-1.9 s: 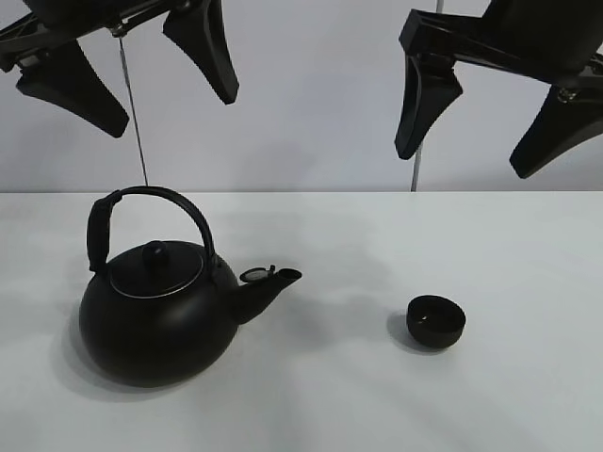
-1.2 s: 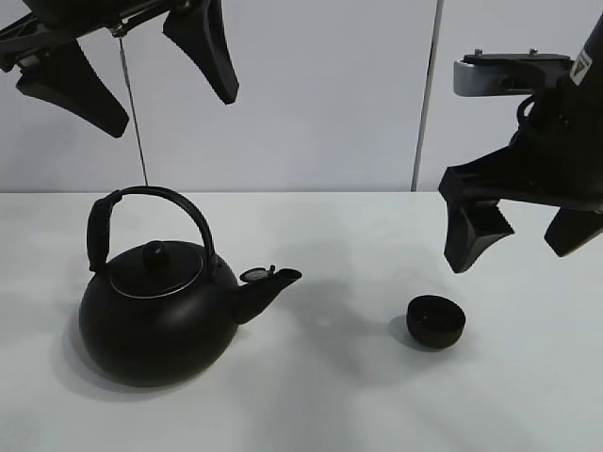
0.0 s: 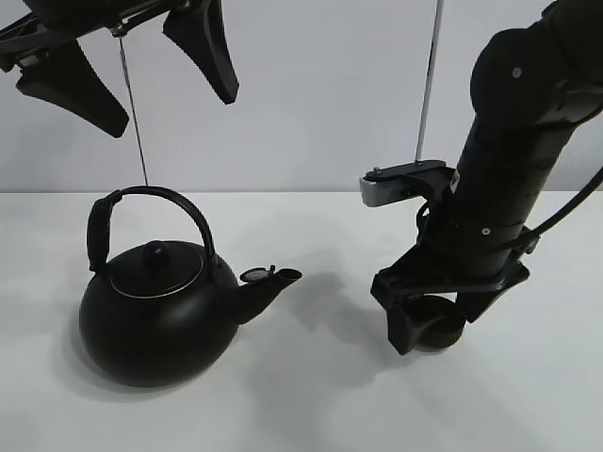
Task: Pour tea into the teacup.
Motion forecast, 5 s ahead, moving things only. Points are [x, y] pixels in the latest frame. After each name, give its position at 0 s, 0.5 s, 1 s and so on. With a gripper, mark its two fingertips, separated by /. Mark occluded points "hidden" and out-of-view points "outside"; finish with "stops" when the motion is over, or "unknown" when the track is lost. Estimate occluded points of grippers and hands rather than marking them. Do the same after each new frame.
small black teacup: [435, 322] [436, 319] [392, 310] [347, 301] [336, 317] [332, 318] [329, 316] stops
right gripper: [402, 352]/[467, 319] [421, 343]/[462, 318] [378, 336]/[415, 308] [334, 329]/[369, 299] [323, 347]/[359, 314] [319, 346]/[355, 316] [315, 347]/[356, 315] [313, 343]/[362, 308] [322, 294]/[391, 262] [385, 196]/[475, 198] [407, 160]/[502, 179]

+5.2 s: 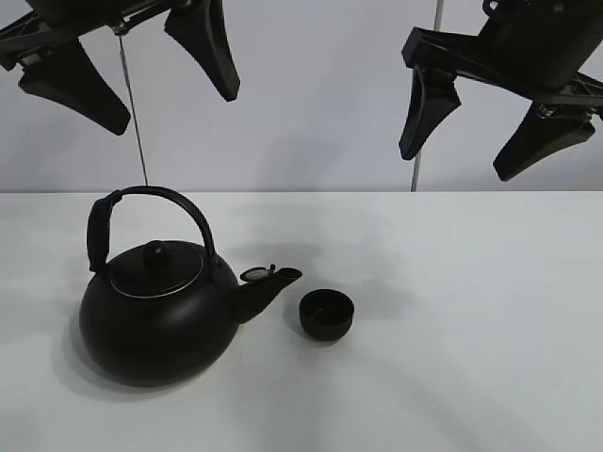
left gripper: [122, 132]/[233, 99] [122, 132]/[233, 99] [126, 117]/[233, 88] [140, 84]/[218, 68] [155, 75]/[179, 72] [97, 160]/[115, 163] [41, 186]/[131, 225] [47, 212]/[135, 248] [54, 205]/[142, 238] [65, 204]/[150, 234] [79, 207]/[147, 232]
right gripper: [406, 158]/[502, 179] [406, 158]/[502, 179] [403, 153]/[498, 175] [400, 144]/[493, 166] [392, 123]/[481, 147] [385, 90]/[470, 116] [383, 79]/[466, 105] stops

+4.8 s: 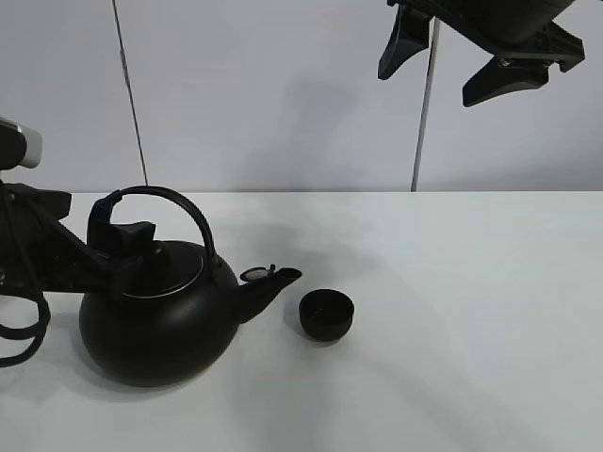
black teapot: [168, 299] [168, 299] [166, 299] [185, 287] [213, 243] [212, 251] [210, 255] [205, 256] stops
left gripper: [70, 204]/[154, 234] [99, 213]/[133, 226] [106, 213]/[130, 223] [133, 203]/[154, 211] [165, 167]/[184, 174] [174, 170]/[192, 178] stops

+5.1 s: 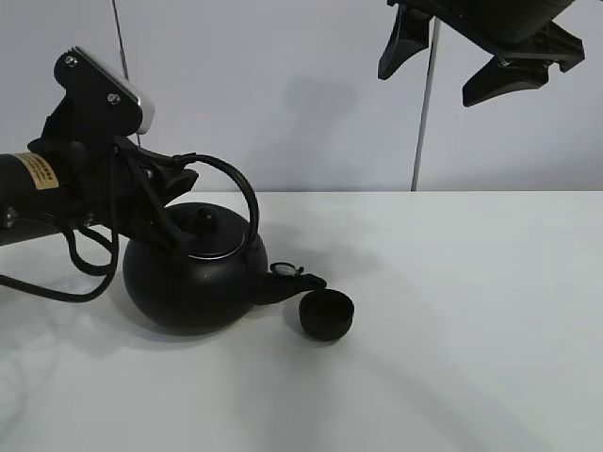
black teapot: [204, 256] [204, 256] [204, 256] [206, 253] [174, 223] [140, 254] [139, 264] [141, 271] stops
left gripper: [178, 171]/[196, 179] [178, 171]/[196, 179] [178, 171]/[196, 179] [176, 170]/[194, 177] [123, 148]/[142, 155] [83, 179]/[102, 187] [82, 190]/[101, 197] [82, 192]/[104, 200] [73, 185]/[110, 195] [50, 174]/[106, 187] [61, 115]/[90, 119]

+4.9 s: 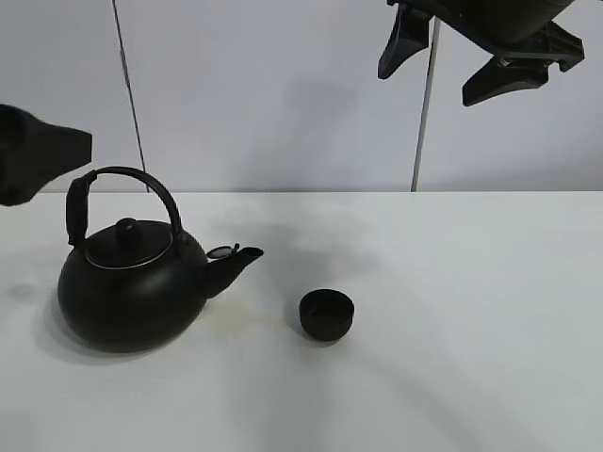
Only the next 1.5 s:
left gripper: [61, 147]/[90, 149] [63, 21]/[92, 30] [113, 86]/[182, 67] [140, 122]/[232, 88]
right gripper: [383, 78]/[466, 105] [382, 79]/[466, 106] [373, 91]/[458, 129] [367, 98]/[454, 142]

